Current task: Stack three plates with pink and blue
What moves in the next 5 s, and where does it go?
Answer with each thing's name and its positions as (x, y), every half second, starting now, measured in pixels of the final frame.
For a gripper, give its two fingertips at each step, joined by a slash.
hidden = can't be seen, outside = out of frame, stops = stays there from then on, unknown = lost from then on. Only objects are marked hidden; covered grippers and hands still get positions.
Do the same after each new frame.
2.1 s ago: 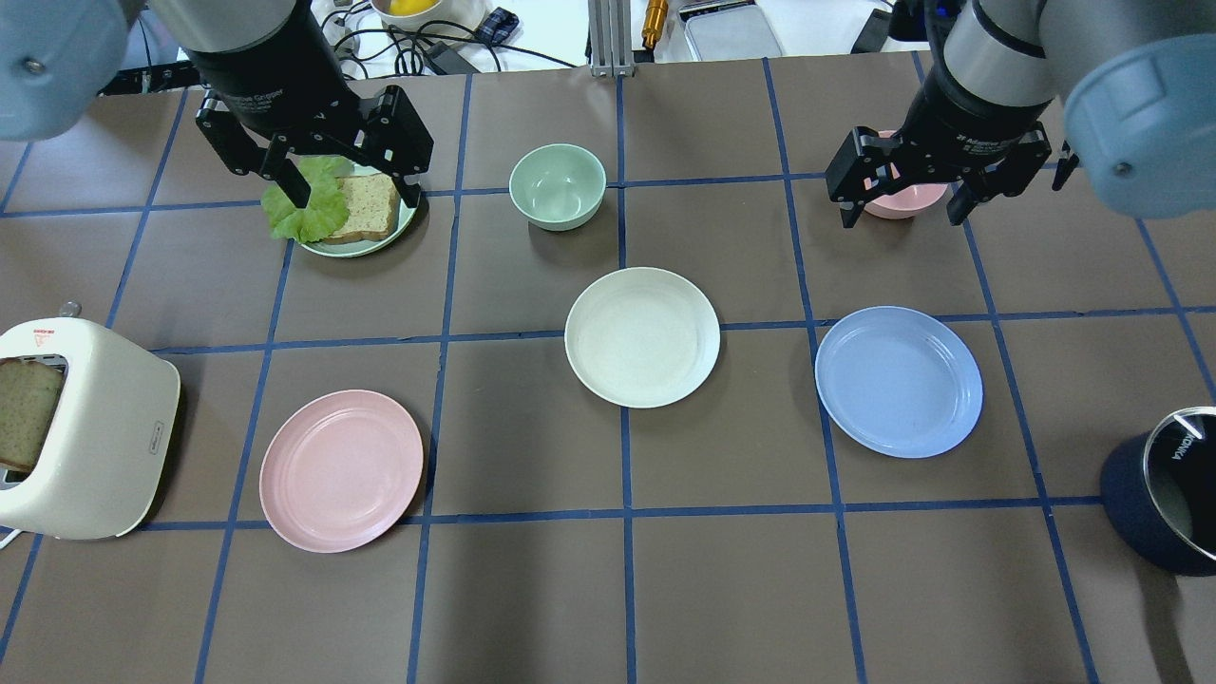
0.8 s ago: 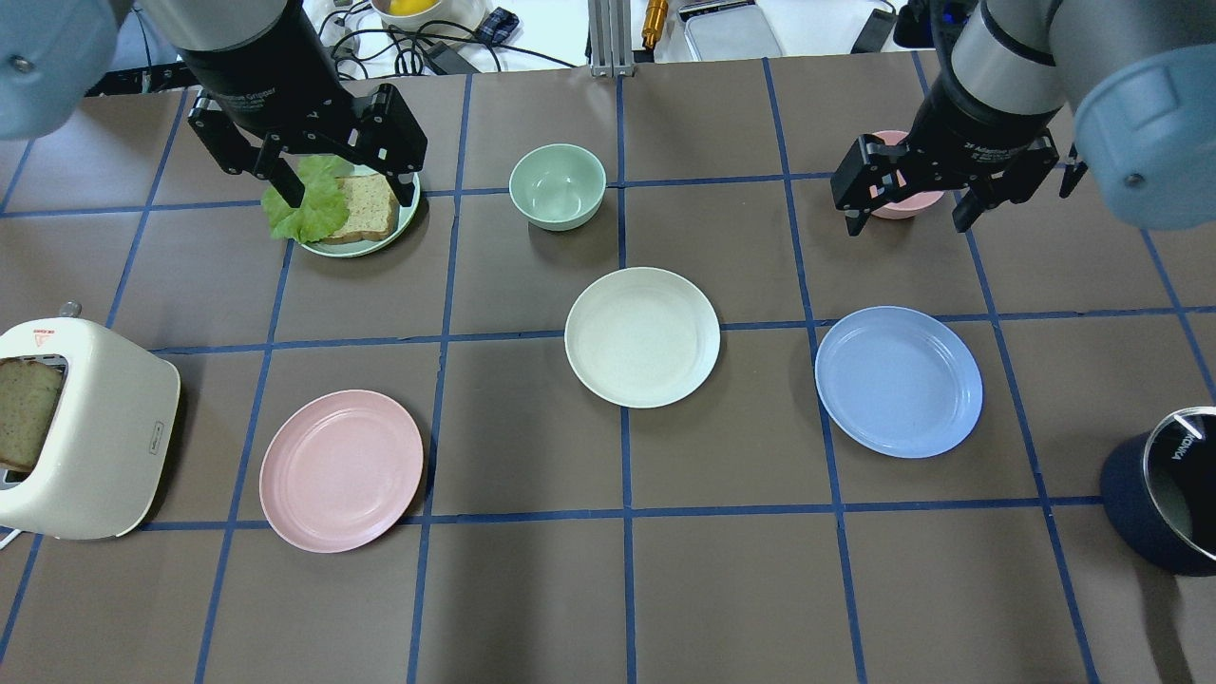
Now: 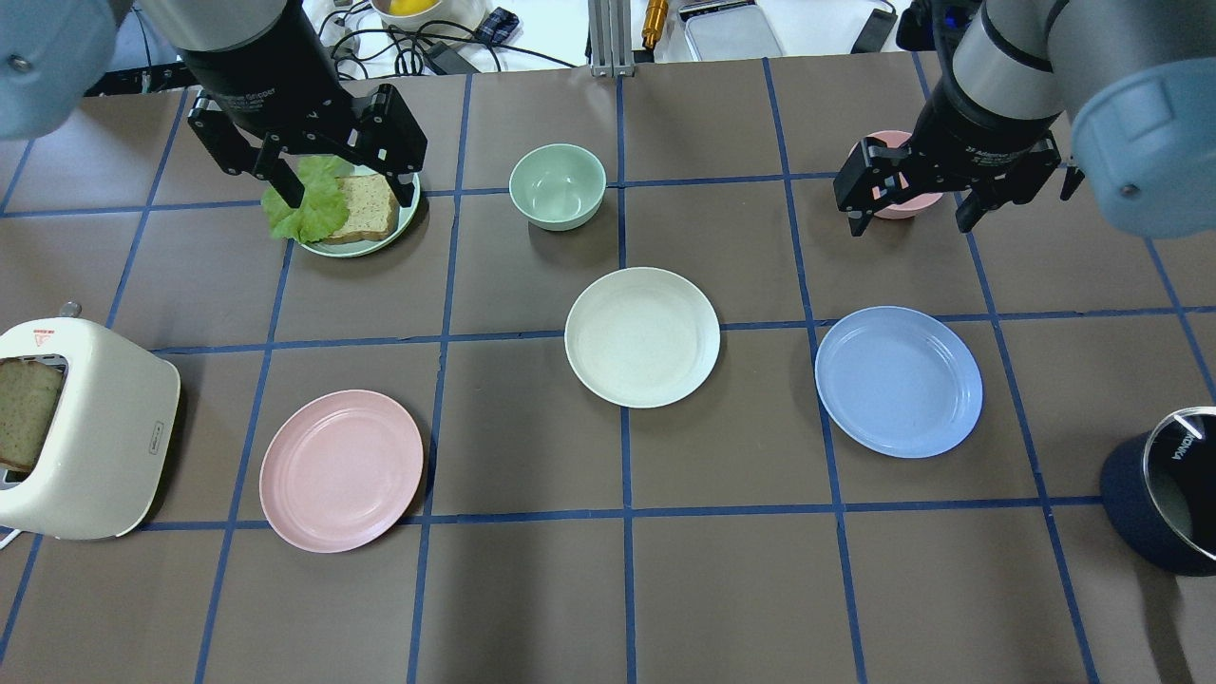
pink plate: (342, 469) (342, 469) (342, 469) (342, 469) (342, 469) (342, 469) (342, 468) (342, 439) (369, 369) (485, 316) (578, 287)
blue plate: (899, 382) (899, 382) (899, 382) (899, 382) (899, 382) (899, 382) (899, 382) (899, 382) (899, 374) (898, 342) (898, 317)
robot's left gripper: (304, 200)/(405, 199) (303, 200)/(404, 199) (299, 209)/(399, 208) (311, 285)/(402, 281) (361, 401)/(439, 398) (390, 469)/(459, 468) (409, 476)/(441, 477) (420, 440)/(422, 441) (430, 348)/(433, 348) (537, 276)/(539, 275) (676, 256)/(679, 256)
robot's right gripper: (857, 227)/(955, 225) (855, 229)/(952, 227) (859, 230)/(956, 227) (904, 245)/(998, 245) (964, 299)/(1046, 300) (954, 339)/(1027, 339) (945, 353)/(1014, 356) (942, 360)/(1005, 364) (953, 369)/(983, 371) (960, 354)/(963, 354) (981, 305)/(984, 305)

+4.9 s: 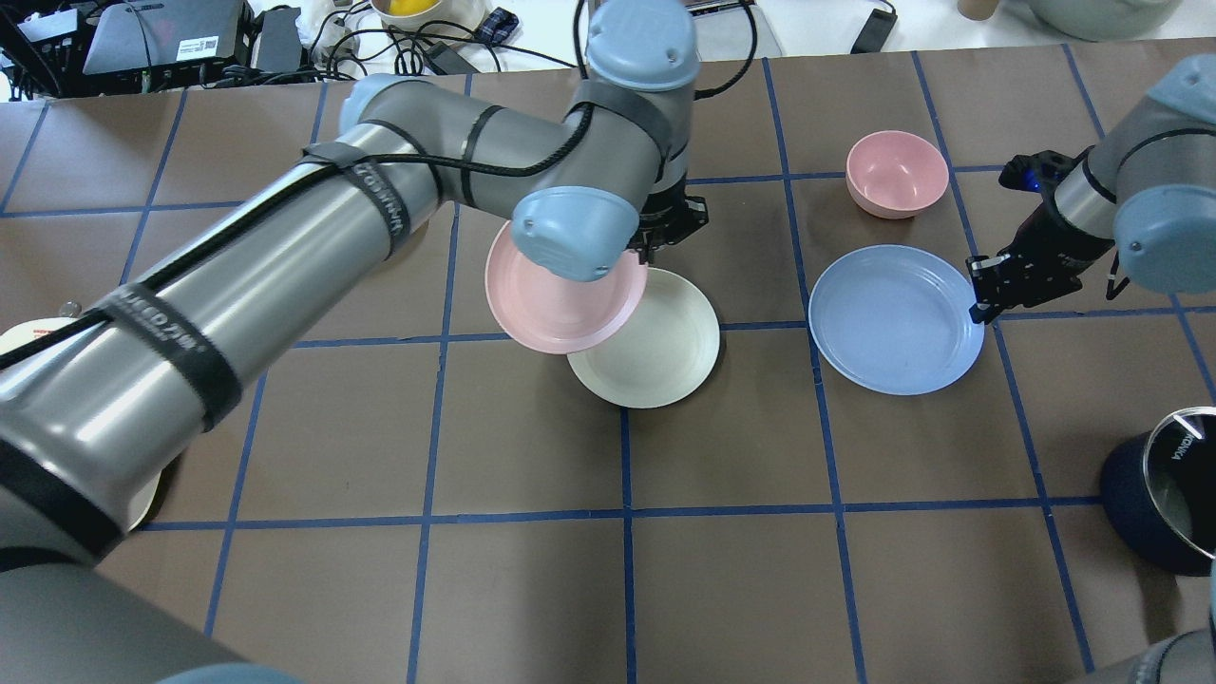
pink plate: (566, 279) (606, 305) (644, 329) (637, 336) (623, 335) stops
blue plate: (897, 319) (900, 311) (903, 304) (903, 301) (903, 298) (903, 298) (899, 296) (857, 284) (770, 274) (680, 287) (638, 312)
robot's left gripper: (640, 256)/(643, 256) (713, 284)/(716, 284) (717, 319)/(720, 319) (711, 329)/(713, 329) (695, 324)/(698, 324) (672, 306)/(698, 305) (600, 250)/(673, 248) (472, 181)/(558, 175) (398, 154)/(494, 142) (337, 186)/(436, 172) (326, 197)/(426, 183)
robot's right gripper: (975, 318)/(978, 318) (982, 299)/(985, 299) (983, 300)/(985, 300) (984, 299)/(987, 299) (984, 296)/(987, 297) (984, 297)/(987, 297) (983, 295)/(986, 296) (950, 286)/(953, 287) (852, 283)/(855, 284) (747, 297)/(750, 298) (717, 330)/(720, 331)

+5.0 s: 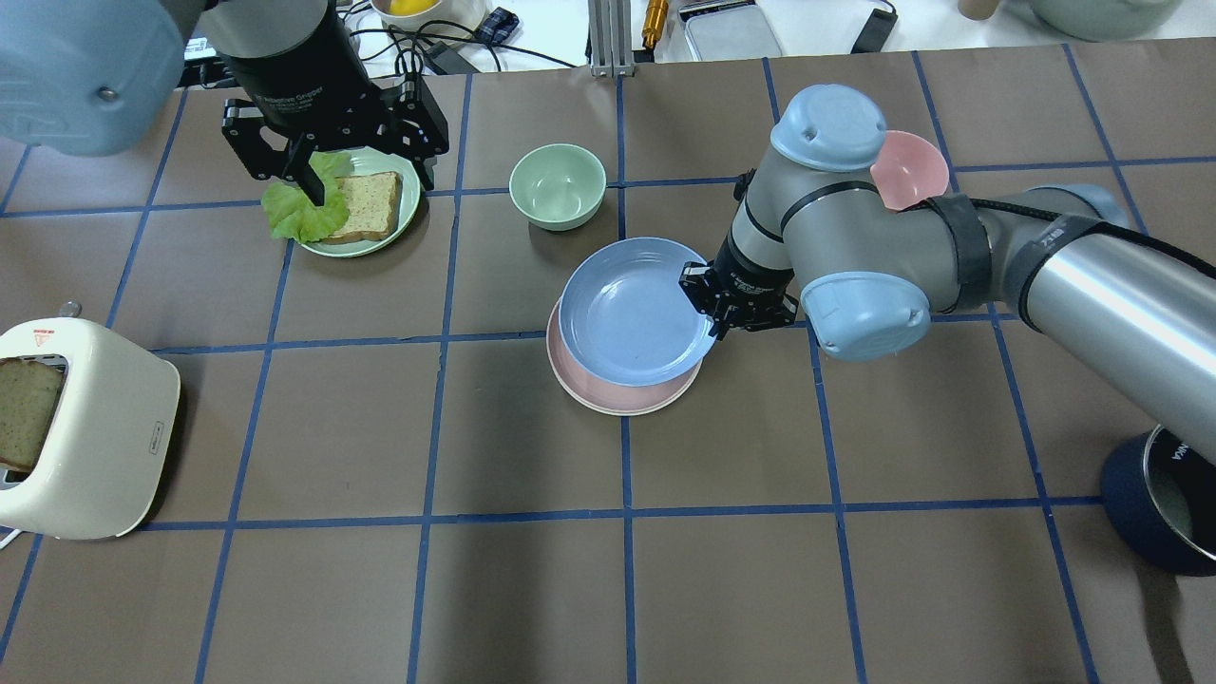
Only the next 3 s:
blue plate: (638, 312) (632, 322) (627, 338) stops
robot's right gripper: (717, 330)/(720, 331) (708, 338)/(711, 340) (709, 316)/(740, 325) (772, 235)/(850, 241) (834, 167)/(926, 154) (862, 150)/(960, 137) (859, 159)/(958, 149)

